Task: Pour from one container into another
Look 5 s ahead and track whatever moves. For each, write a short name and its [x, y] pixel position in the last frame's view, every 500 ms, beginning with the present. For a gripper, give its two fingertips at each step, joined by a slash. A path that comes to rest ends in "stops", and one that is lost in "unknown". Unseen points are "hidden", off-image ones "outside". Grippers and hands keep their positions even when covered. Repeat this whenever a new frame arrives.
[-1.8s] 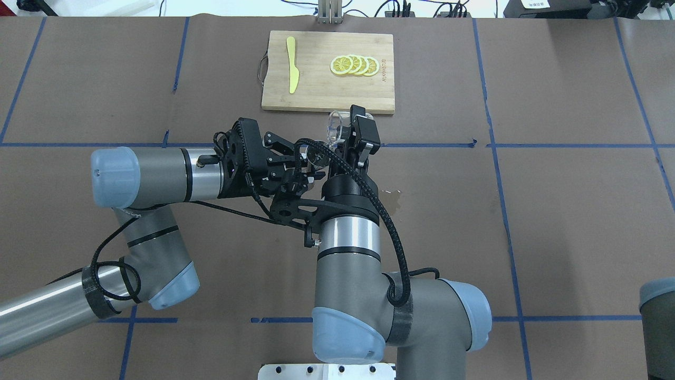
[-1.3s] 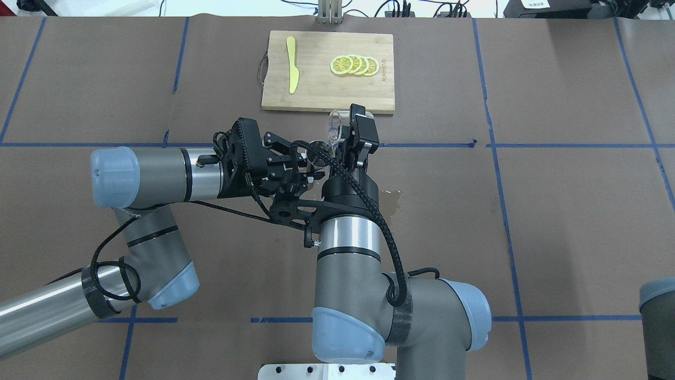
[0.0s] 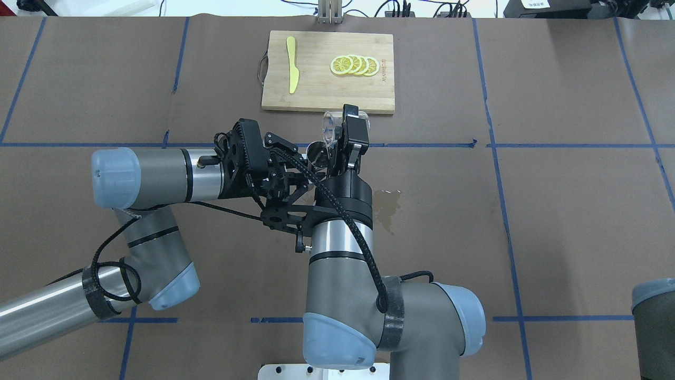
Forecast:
steel jigger: [319, 159] [319, 159] [319, 159] [319, 159] [317, 158] [307, 143] [272, 104] [220, 90] [138, 78] [55, 58] [33, 62]
robot's left gripper: [323, 166]/[325, 176] [323, 166]/[326, 176] [322, 166]/[325, 176] [322, 166]/[324, 177] [321, 164]/[324, 174] [308, 136]/[311, 146] [280, 108]/[284, 118] [230, 90]/[236, 99] [155, 79]/[162, 86] [71, 54]/[80, 57] [42, 62]/[52, 64]
robot's right gripper: [341, 126]/[348, 105] [342, 125]/[347, 104] [341, 119]/[348, 97] [338, 115]/[353, 93] [338, 119]/[356, 97] stops

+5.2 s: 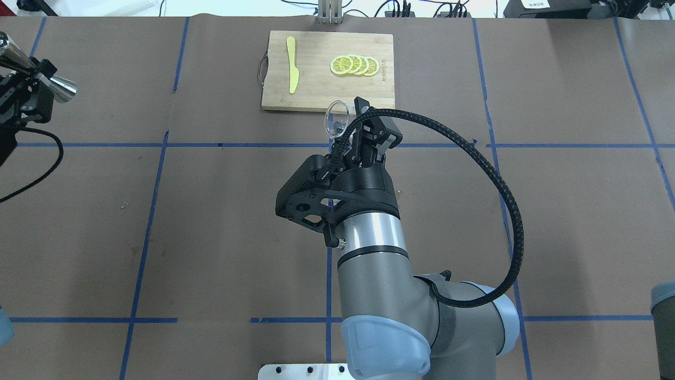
steel jigger: [32, 68] [41, 113] [49, 135] [57, 154] [70, 169] [86, 183] [102, 197] [115, 208] [117, 212] stops
robot's left gripper: [47, 77]/[58, 79] [51, 111]/[62, 112] [56, 127]/[66, 128] [65, 148]/[76, 149] [88, 175]/[98, 177] [102, 193]/[112, 195] [115, 200]/[125, 202] [123, 204]/[132, 206] [125, 207]/[134, 209] stops

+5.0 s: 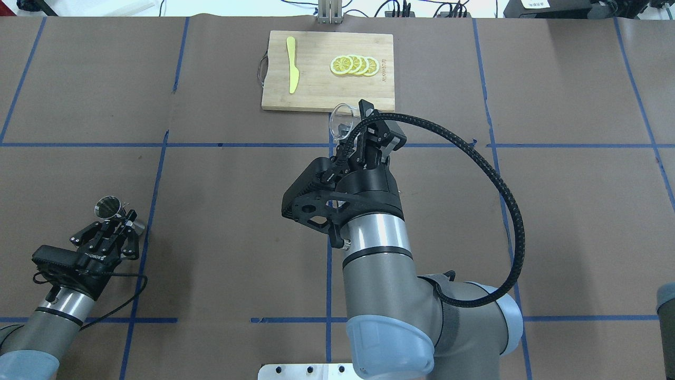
robot's left gripper: [126, 211]/[135, 213] [125, 212]/[135, 214] [125, 213]/[136, 215] [123, 214]/[134, 216] [123, 215]/[133, 217] [126, 220]/[135, 222] [126, 222]/[135, 224] [123, 222]/[138, 225] [118, 222]/[142, 227] [102, 219]/[140, 226] [94, 209]/[133, 215]

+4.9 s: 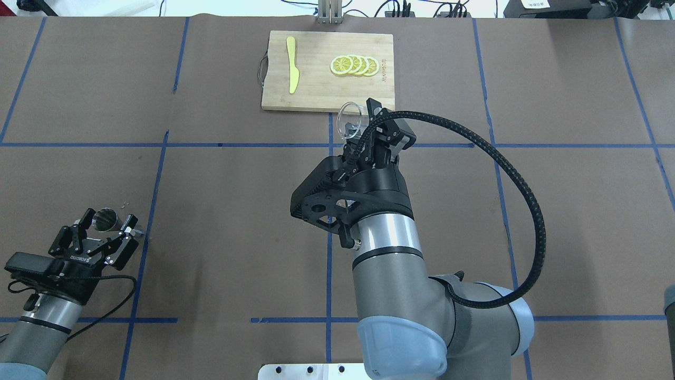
clear glass cup: [350, 121] [350, 121] [352, 121] [353, 120] [354, 121] [355, 121] [356, 122] [356, 122] [358, 120] [378, 106] [423, 107]
robot's left gripper: [96, 212]/[134, 218] [73, 201]/[114, 208] [19, 184]/[61, 200] outside/[46, 167] outside/[16, 98] outside outside outside outside outside outside
robot's right gripper: [352, 120]/[371, 99] [352, 120]/[371, 99] [353, 120]/[373, 98] [354, 119]/[374, 98] [356, 120]/[375, 99] [357, 121]/[377, 99] [357, 121]/[377, 99] [356, 122]/[376, 99] [359, 118]/[378, 95] [373, 107]/[395, 86] [410, 107]/[437, 93]

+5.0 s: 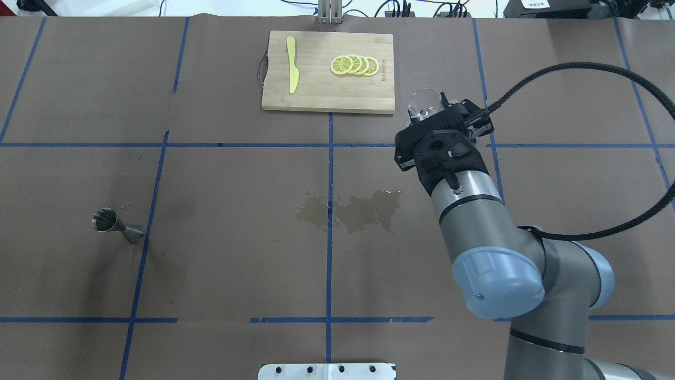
clear glass cup: [425, 108] [486, 128] [514, 142] [530, 165] [536, 186] [526, 196] [522, 207] [522, 210] stops
robot's right gripper: [412, 108]/[439, 94] [470, 127]/[498, 117] [498, 142]/[523, 138] [519, 161]/[540, 160] [517, 177]/[538, 175] [507, 194]/[527, 192] [507, 201]/[527, 198] [507, 203]/[527, 201] [507, 203]/[527, 201] [503, 204]/[533, 201] [498, 205]/[536, 201]

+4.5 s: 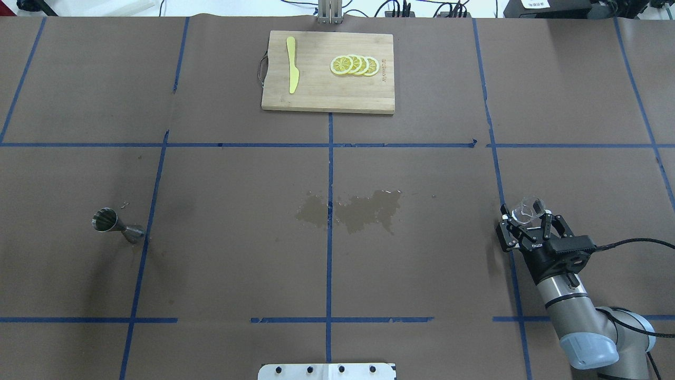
robot's right gripper: [504, 204]/[532, 201] [499, 206]/[537, 202] [491, 204]/[529, 201] [491, 204]/[529, 200] [497, 204]/[535, 199] [498, 199]/[536, 195] [511, 194]/[552, 188] [530, 161]/[570, 153] [599, 126]/[640, 113] outside outside

